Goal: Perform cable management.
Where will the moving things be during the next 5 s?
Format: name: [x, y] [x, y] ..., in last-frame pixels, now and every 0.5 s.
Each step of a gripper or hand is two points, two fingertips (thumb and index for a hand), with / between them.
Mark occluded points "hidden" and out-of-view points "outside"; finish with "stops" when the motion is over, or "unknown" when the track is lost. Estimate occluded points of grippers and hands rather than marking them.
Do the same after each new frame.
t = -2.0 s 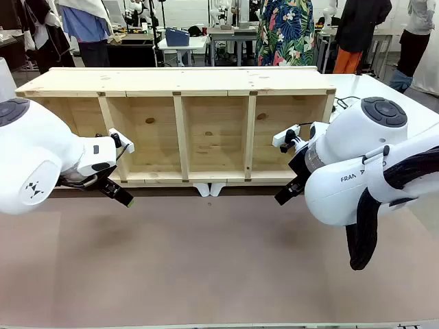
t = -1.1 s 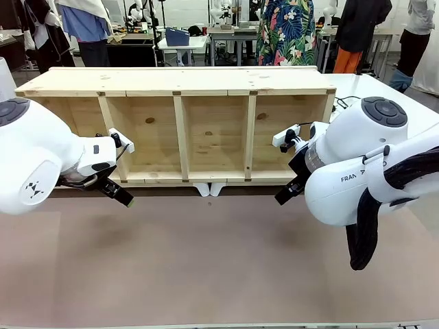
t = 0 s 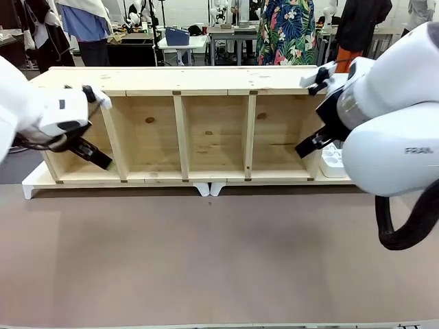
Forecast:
human hand: outside outside outside outside [339, 104]/[344, 102] [349, 110]/[355, 108] [342, 106]/[347, 107] outside outside outside outside
robot's left gripper: [112, 166]/[87, 148] [51, 129]/[15, 111] outside stops
robot's right gripper: [332, 136]/[302, 152] [383, 105]/[342, 121] [425, 105]/[376, 121] [427, 109]/[377, 124] stops

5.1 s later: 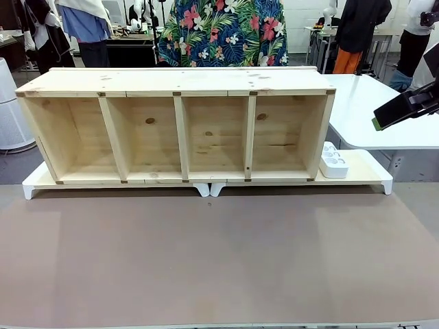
black power cord with plug: hidden hidden hidden hidden hidden hidden hidden hidden [141, 195] [138, 202] [136, 209]

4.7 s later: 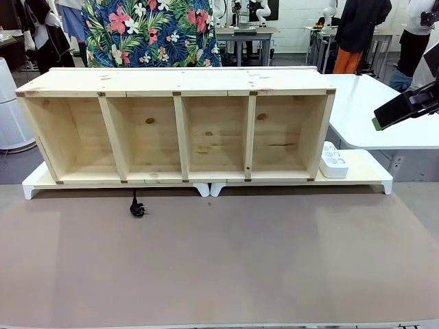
black power cord with plug: [136, 206] [136, 212] [134, 220] [127, 227] [118, 232] [110, 234] [109, 234] stops

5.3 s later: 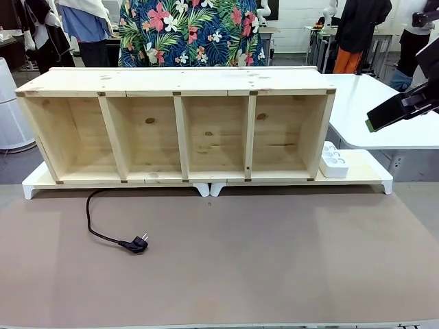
robot's right gripper: [417, 109]/[368, 126] [366, 103]/[322, 123] [303, 111]/[263, 132] [245, 133]/[205, 153] [213, 148]/[175, 167] [198, 166]/[163, 189] [188, 170]/[154, 194] [188, 169]/[153, 193] [187, 170]/[152, 194] [159, 180]/[129, 205] [139, 197]/[113, 224]

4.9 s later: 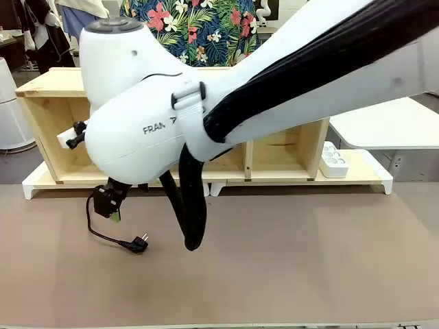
robot's right gripper: [142, 193]/[115, 220] [131, 209]/[108, 237] [130, 224]/[109, 250] [134, 226]/[115, 251] [133, 229]/[116, 253] [134, 234]/[123, 249] [133, 235]/[123, 248] [132, 238]/[126, 247] [131, 240]/[129, 244] stops

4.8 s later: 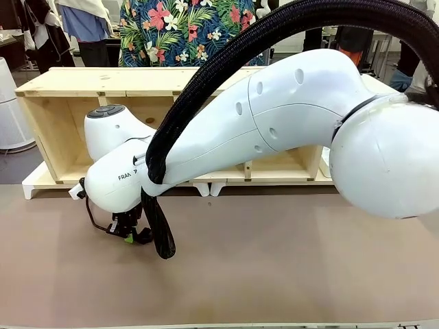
black power cord with plug: [110, 228] [110, 228] [110, 228] [112, 228] [116, 228] [121, 229] [129, 233] [138, 237] [147, 242] [151, 243] [163, 241]
robot's right gripper: [132, 239]/[129, 242] [132, 239]/[129, 242] [132, 239]/[129, 242] [129, 236]/[126, 240] [131, 240]/[128, 244] [140, 244]/[137, 249] [154, 250]/[150, 256] [165, 261]/[161, 267] [174, 275]/[169, 282] [176, 275]/[171, 281] [178, 274]/[173, 280]

